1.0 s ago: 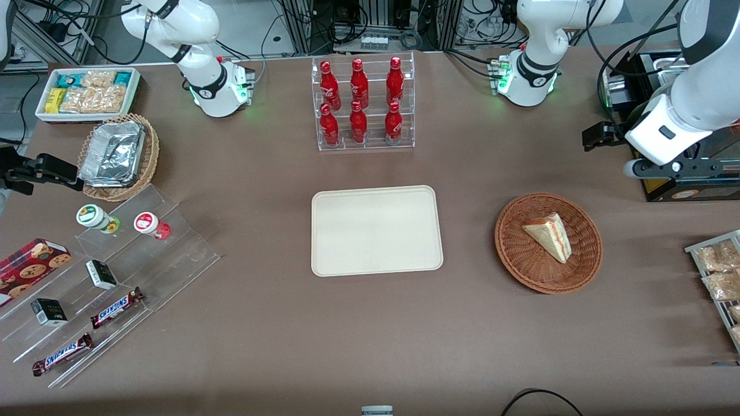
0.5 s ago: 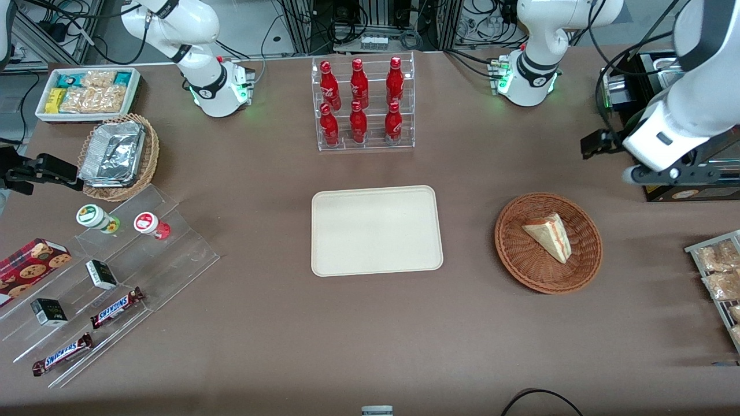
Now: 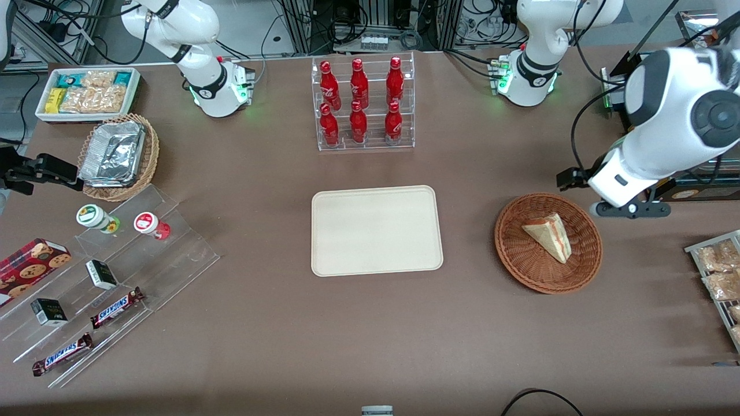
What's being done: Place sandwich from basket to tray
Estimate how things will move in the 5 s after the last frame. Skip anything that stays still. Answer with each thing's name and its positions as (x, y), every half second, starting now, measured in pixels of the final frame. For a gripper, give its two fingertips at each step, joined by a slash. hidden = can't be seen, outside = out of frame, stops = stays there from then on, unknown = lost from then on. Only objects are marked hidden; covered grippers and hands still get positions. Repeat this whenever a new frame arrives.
triangular sandwich: (550, 236) (550, 236) (550, 236) (550, 236) (550, 236) (550, 236) (550, 236) (549, 226) (516, 225) (475, 227) (439, 228)
gripper: (563, 187)/(603, 187) (548, 208)/(585, 205) (544, 225)/(573, 209) (545, 231)/(570, 211) (544, 234)/(568, 215) (540, 238)/(562, 218) (543, 234)/(553, 224) (546, 222)/(552, 217) (524, 209)/(529, 207) (476, 206)/(482, 205) (424, 212)/(429, 211)

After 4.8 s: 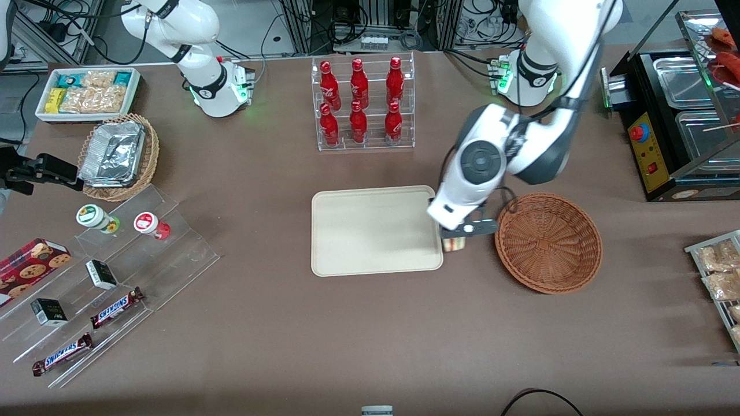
triangular sandwich: (453, 228) (423, 229) (394, 229) (374, 230) stops
gripper: (450, 210)/(455, 209) (403, 212)/(409, 212) (382, 218)/(387, 217) (372, 216)/(377, 215) (370, 213)/(375, 213) (370, 215)/(377, 215) (356, 217)/(384, 214) (357, 205)/(391, 202) (396, 206)/(432, 208) (472, 212)/(512, 213) (530, 202)/(570, 203)

